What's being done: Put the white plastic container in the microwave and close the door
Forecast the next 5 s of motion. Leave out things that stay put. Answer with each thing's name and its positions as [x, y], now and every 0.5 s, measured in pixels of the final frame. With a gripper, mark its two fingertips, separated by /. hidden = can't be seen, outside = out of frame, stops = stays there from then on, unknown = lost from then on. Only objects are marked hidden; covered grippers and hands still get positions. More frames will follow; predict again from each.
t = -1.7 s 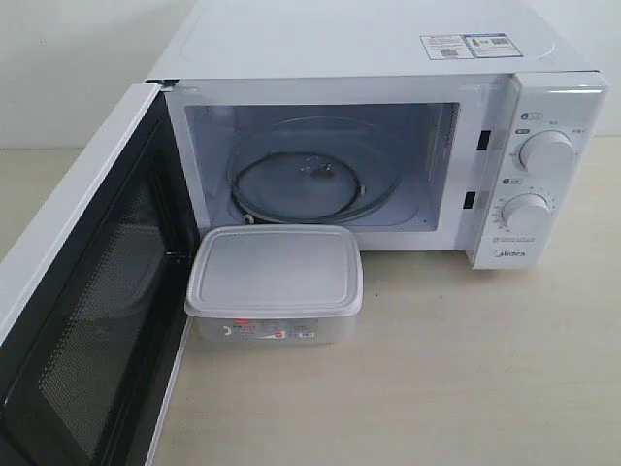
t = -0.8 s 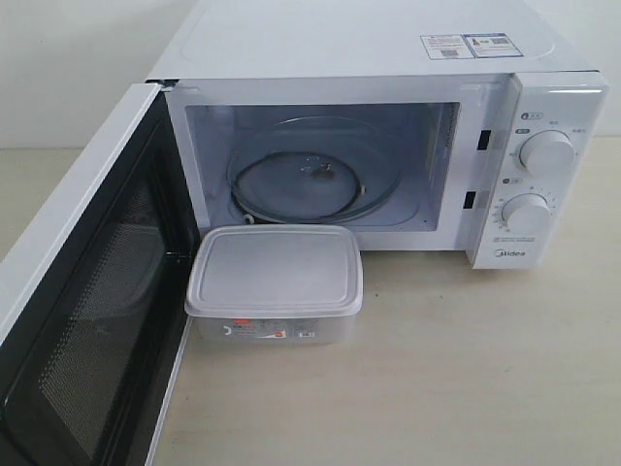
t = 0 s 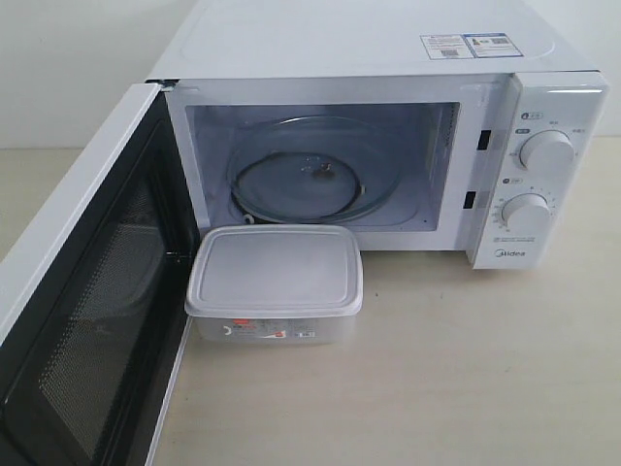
white plastic container: [275, 283] [275, 283] [275, 283] [275, 283] [275, 283] [276, 284] [280, 285] [282, 290] [279, 313] [276, 336] [274, 354]
robot's right gripper: outside outside [434, 244]/[434, 244] [409, 283]/[409, 283] [394, 283]/[394, 283] [298, 363]/[298, 363] [316, 325]/[316, 325] [351, 314]/[352, 314] [462, 293]/[462, 294] [424, 310]/[425, 310] [437, 302]/[437, 302]

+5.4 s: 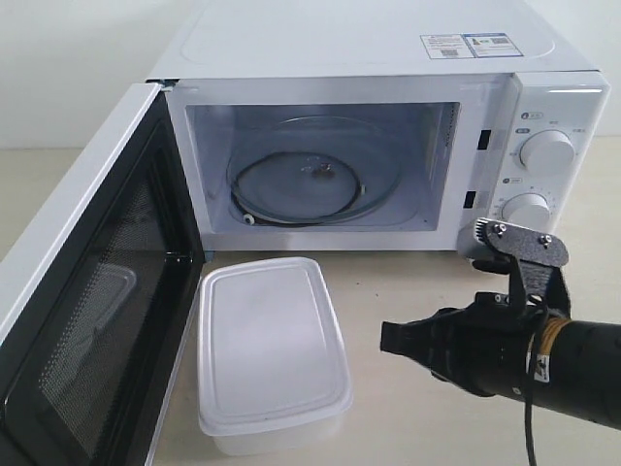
white plastic container: [274, 354] [274, 354] [274, 354] [274, 354] [274, 354] [266, 355] [256, 356] [256, 340] [275, 292] [312, 241] [348, 196]
robot's right gripper: [409, 334]/[409, 334] [410, 310]/[410, 310] [406, 363]/[406, 363] [388, 301]/[418, 316] [316, 336]/[348, 351] [297, 345]/[330, 359] [301, 338]/[323, 347] [310, 347]/[317, 349] [335, 301]/[343, 303] [357, 244]/[362, 250] [371, 215]/[376, 223]

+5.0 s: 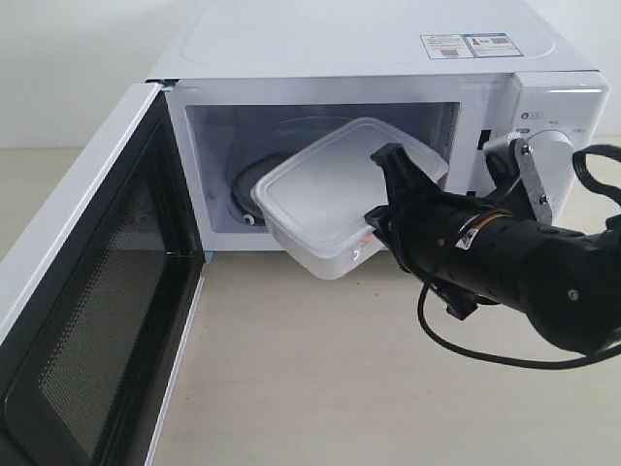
white plastic container: [348, 196] [350, 188] [323, 167] [310, 166] [305, 166] [300, 164] [294, 161] stops
robot's right gripper: [371, 215]/[376, 223] [374, 210]/[377, 219] [334, 188]/[336, 196] [313, 158]/[321, 179] [285, 164]/[285, 164] [274, 213]/[274, 213] [274, 182]/[274, 182] [242, 215]/[242, 215] [378, 260]/[378, 260] [401, 218]/[401, 218] [428, 191]/[429, 191]

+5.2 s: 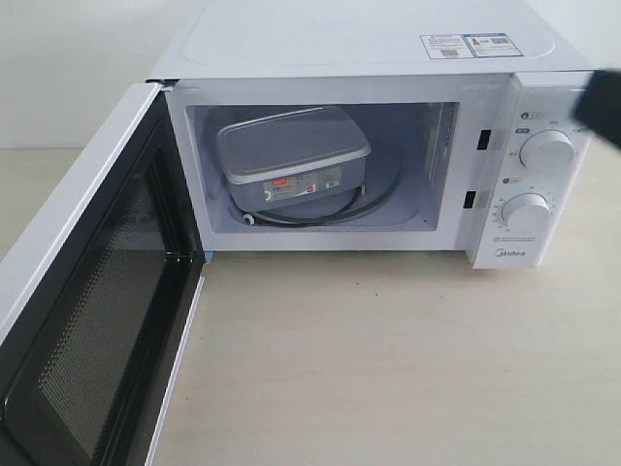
robot's right gripper: [578, 94]/[578, 94] outside outside outside outside outside outside stops

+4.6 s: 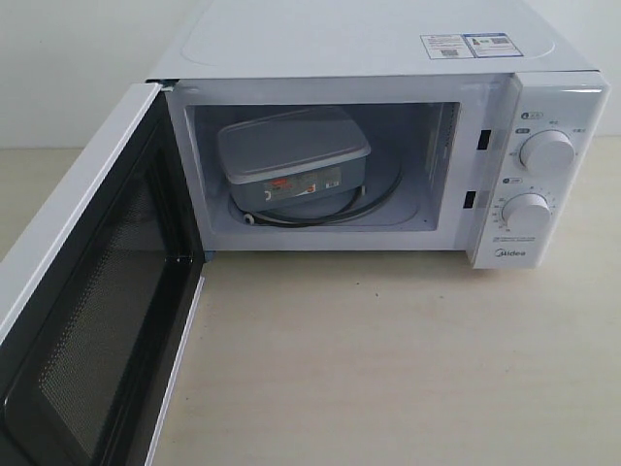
microwave door: [95, 313] [95, 313] [95, 313] [95, 313] [215, 318] [326, 231] [334, 191] [333, 184] stops
robot's left gripper: outside outside outside outside [93, 145]/[95, 145] [139, 169]/[141, 169] [240, 165]/[242, 166] [259, 144]/[261, 145] [225, 170]/[227, 171] [174, 186]/[177, 188] [131, 178]/[134, 179]
robot's right gripper: outside outside outside outside outside outside outside outside outside [364, 188]/[364, 188] [318, 191]/[319, 190]

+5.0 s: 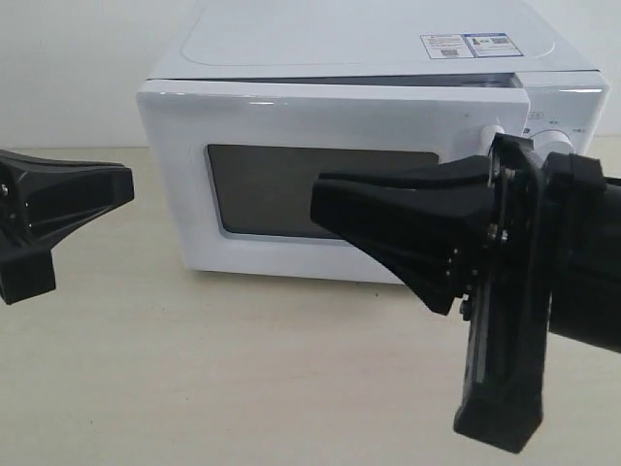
robot's right gripper: [318, 191]/[319, 190] [412, 117]/[412, 117] [410, 134]/[411, 134] [427, 122]/[428, 122] [436, 120]/[437, 120] [449, 132]/[449, 132] outside outside outside outside outside

